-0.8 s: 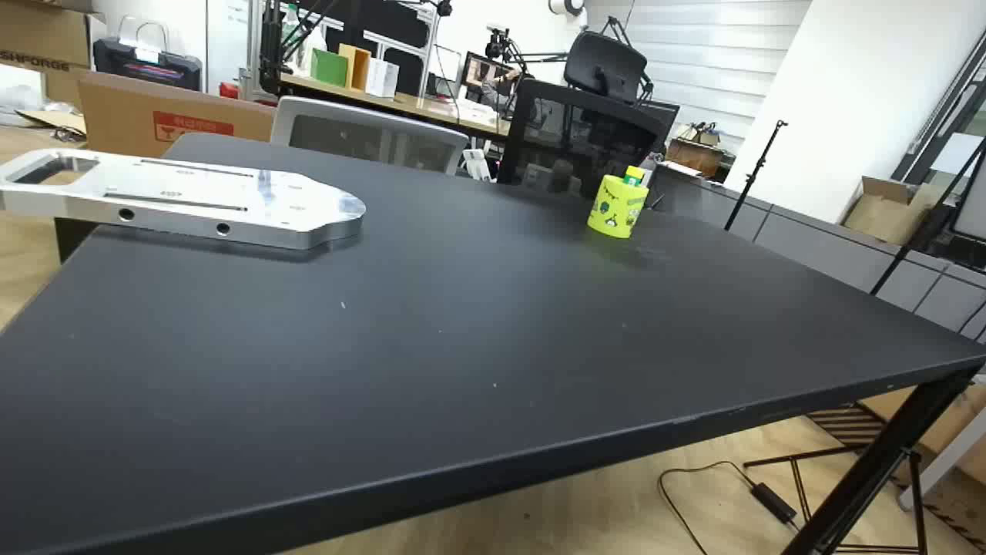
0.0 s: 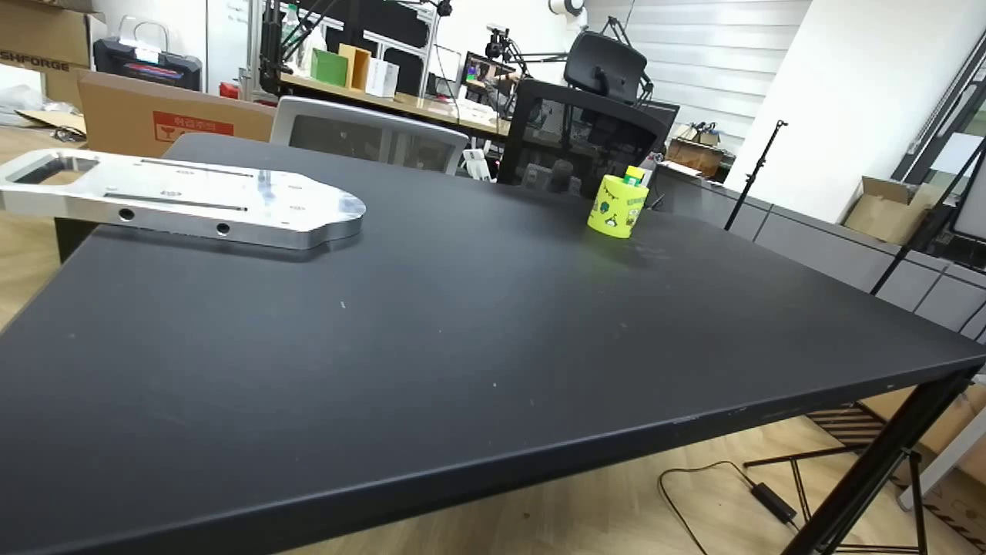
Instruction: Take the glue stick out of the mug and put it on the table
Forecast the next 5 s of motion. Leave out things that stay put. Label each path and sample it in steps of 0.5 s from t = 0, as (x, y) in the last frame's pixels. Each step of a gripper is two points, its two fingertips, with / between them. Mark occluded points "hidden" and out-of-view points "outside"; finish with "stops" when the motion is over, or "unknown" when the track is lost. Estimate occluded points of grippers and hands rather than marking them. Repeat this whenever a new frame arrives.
gripper: outside (960, 145)/(936, 150) (810, 157)/(786, 157) (728, 152)/(701, 146) (700, 148)/(672, 141) (699, 148)/(672, 142) (691, 150)/(663, 141) (666, 154)/(636, 144) (645, 167)/(618, 159) (636, 179)/(623, 176) (648, 171)/(636, 168)

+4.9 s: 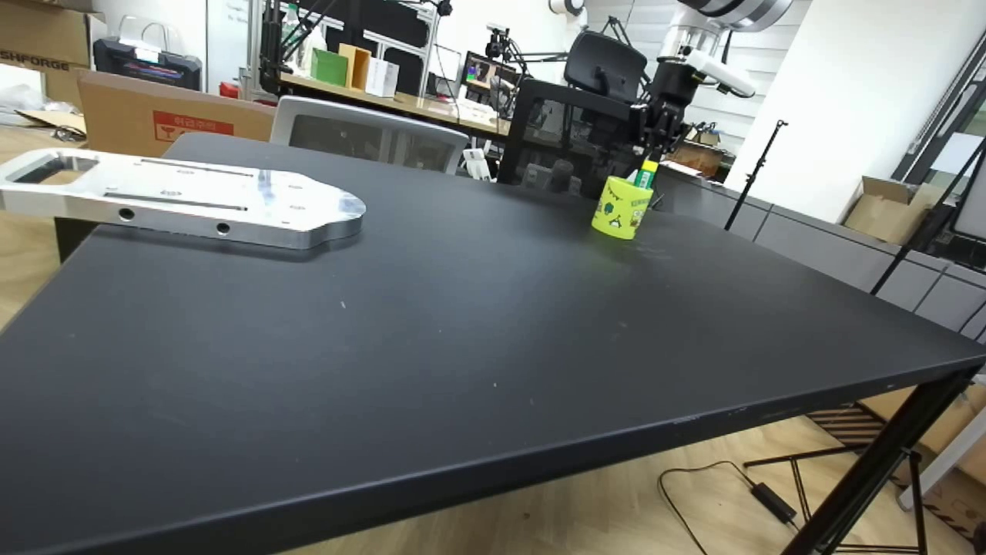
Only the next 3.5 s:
green and yellow glue stick: (636, 191) (655, 163) (673, 136) (732, 166) (764, 219) (756, 226) (748, 233) (741, 239)
gripper: (647, 174)/(636, 170) (649, 138)/(638, 134) (682, 117)/(672, 113) (755, 144)/(746, 141) (775, 198)/(766, 196) (755, 221)/(745, 219) (757, 215)/(738, 212) (790, 186)/(762, 181)

